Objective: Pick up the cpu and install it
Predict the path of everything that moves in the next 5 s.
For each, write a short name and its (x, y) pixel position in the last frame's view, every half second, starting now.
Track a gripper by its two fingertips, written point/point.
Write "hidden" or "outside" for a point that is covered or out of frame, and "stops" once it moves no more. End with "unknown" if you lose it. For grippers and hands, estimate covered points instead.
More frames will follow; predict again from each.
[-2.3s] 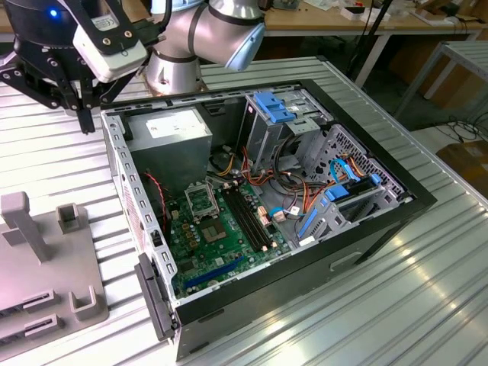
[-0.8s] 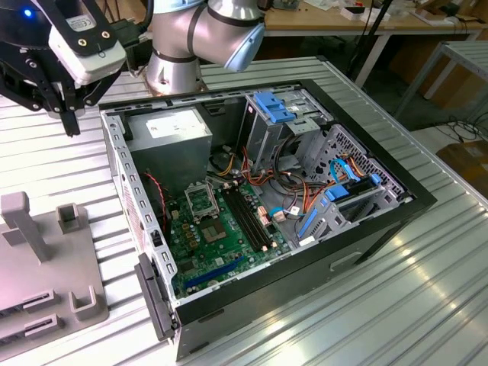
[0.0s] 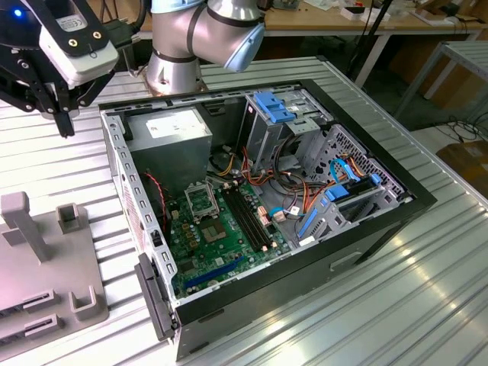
gripper: (67, 131)/(66, 131) (66, 131)/(65, 131) (65, 131)/(65, 131) (63, 131)/(62, 131) (59, 132)/(58, 132) (51, 133)/(50, 133) (42, 134)/(41, 134) (31, 136)/(30, 136) (16, 137)/(15, 137) stops

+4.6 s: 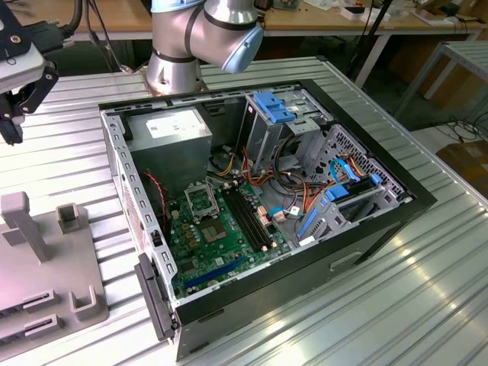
gripper: (15, 137)/(15, 137) (10, 138)/(9, 138) outside outside outside outside outside outside outside outside outside

